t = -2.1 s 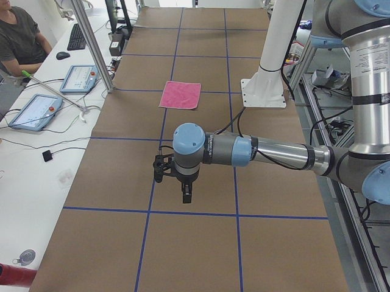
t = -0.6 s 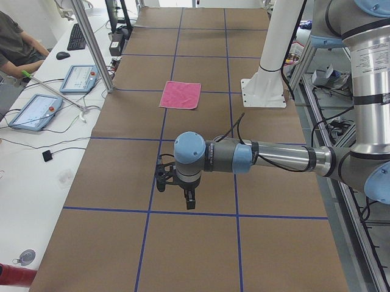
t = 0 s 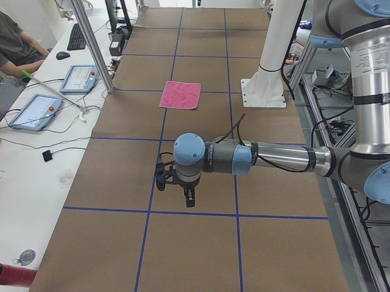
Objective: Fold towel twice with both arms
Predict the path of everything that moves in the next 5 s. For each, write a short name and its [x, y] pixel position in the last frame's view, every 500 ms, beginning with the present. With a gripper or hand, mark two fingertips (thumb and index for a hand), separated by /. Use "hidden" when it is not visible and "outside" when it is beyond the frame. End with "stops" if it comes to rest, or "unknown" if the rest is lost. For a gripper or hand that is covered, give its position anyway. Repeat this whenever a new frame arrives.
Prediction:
hand on the left: outside outside [29, 31]/[32, 30] [29, 31]/[33, 30] [29, 31]/[33, 30] [29, 32]/[33, 30] [29, 32]/[33, 30] [28, 31]/[33, 30] [26, 30]/[30, 28] [23, 28]/[27, 25] [21, 27]/[24, 23]
hand on the right: outside outside [26, 32]/[30, 30] [26, 32]/[31, 31] [27, 33]/[31, 31] [27, 33]/[32, 31] [26, 33]/[31, 31] [26, 33]/[31, 31] [25, 30]/[30, 28] [24, 27]/[28, 26] [23, 25]/[27, 24]
robot's left gripper: [189, 202]/[187, 179] [188, 191]/[186, 169] [184, 176]/[181, 156] [182, 150]/[177, 132] [180, 130]/[175, 115] [185, 113]/[180, 99] [187, 109]/[181, 96] stops
robot's right gripper: [201, 6]/[201, 2] [199, 14]/[200, 12] [194, 28]/[197, 27] [195, 49]/[199, 47] [201, 67]/[207, 65] [200, 77]/[207, 74] [196, 81]/[203, 78] [196, 82]/[202, 80] [196, 82]/[202, 81] stops

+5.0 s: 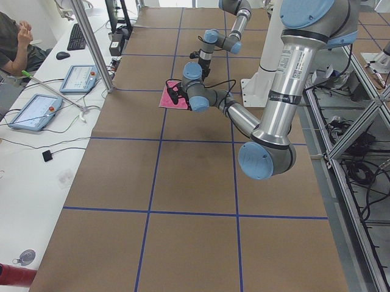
robot's left gripper: [188, 108]/[181, 95] [188, 108]/[181, 95] [188, 108]/[181, 95] [189, 109]/[182, 97] [199, 110]/[193, 98] [205, 109]/[199, 98] [204, 107]/[199, 98] [203, 106]/[199, 100] [202, 106]/[199, 101] [202, 106]/[199, 101] [200, 103]/[200, 103]

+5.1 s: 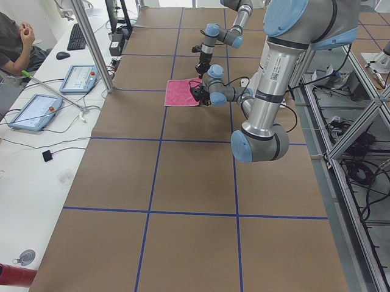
robot's left gripper: [200, 103]/[200, 103] [201, 98]/[201, 98] [203, 93]/[203, 93] [202, 93]/[202, 93] [194, 94]/[194, 94] [187, 95]/[187, 95] [180, 95]/[180, 95] [178, 97]/[178, 97] [177, 96]/[177, 96] [176, 97]/[175, 97] [177, 99]/[171, 91]
robot's right gripper: [200, 78]/[200, 78] [202, 75]/[202, 75] [204, 72]/[204, 72] [200, 71]/[200, 71] [191, 73]/[191, 72] [186, 74]/[186, 74] [181, 74]/[181, 74] [180, 74]/[180, 74] [179, 75]/[179, 75] [176, 74]/[180, 74] [172, 73]/[183, 72]

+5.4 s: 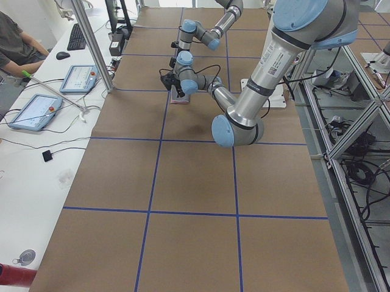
pink and grey towel: [180, 90] [180, 90] [180, 90] [180, 90] [180, 90] [181, 91] [186, 90] [192, 89] [198, 89] [201, 90] [202, 91]
robot's left gripper: [178, 97]/[170, 85] [178, 95]/[171, 84] [179, 95]/[171, 84] [179, 95]/[171, 84] [179, 96]/[171, 85] [179, 96]/[171, 85] [179, 95]/[172, 83] [180, 94]/[172, 83] [180, 94]/[172, 83] [180, 95]/[172, 83] [186, 98]/[178, 86]
robot's right gripper: [173, 72]/[184, 72] [182, 76]/[192, 75] [185, 78]/[194, 77] [186, 78]/[194, 77] [188, 78]/[191, 78] [190, 77]/[190, 77] [196, 75]/[196, 75] [210, 80]/[210, 80] [218, 83]/[218, 83] [219, 85]/[221, 84] [206, 78]/[216, 76]

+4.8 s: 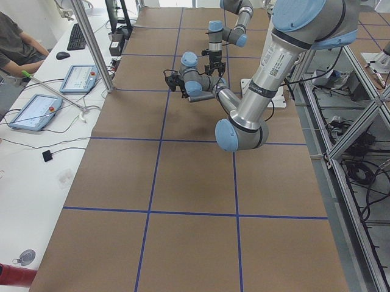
robot's left gripper: [183, 97]/[175, 86] [190, 97]/[184, 85] [191, 97]/[188, 86] [191, 99]/[189, 89] [191, 101]/[190, 93] [191, 101]/[190, 95] [190, 102]/[190, 97] [191, 100]/[190, 99] [189, 96]/[189, 96] [184, 92]/[184, 92] [181, 91]/[181, 90]
robot's right gripper: [211, 81]/[219, 80] [199, 73]/[211, 72] [194, 70]/[205, 69] [193, 70]/[205, 69] [193, 70]/[204, 69] [193, 70]/[204, 69] [193, 70]/[204, 68] [193, 69]/[204, 68] [192, 69]/[204, 67] [192, 67]/[204, 66] [191, 65]/[203, 63]

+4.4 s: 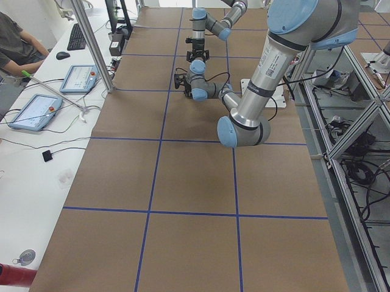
robot's left gripper: [185, 93]/[185, 93] [181, 91]/[181, 90] [182, 93]/[181, 85] [191, 99]/[187, 86] [203, 98]/[199, 87] [211, 99]/[208, 91] [214, 99]/[211, 92] [216, 99]/[214, 93] [218, 98]/[215, 93] [217, 96]/[217, 96] [216, 93]/[216, 93]
robot's right gripper: [192, 68]/[204, 67] [191, 65]/[203, 63] [190, 64]/[202, 62] [185, 59]/[197, 59] [182, 57]/[194, 57] [182, 56]/[193, 56] stops

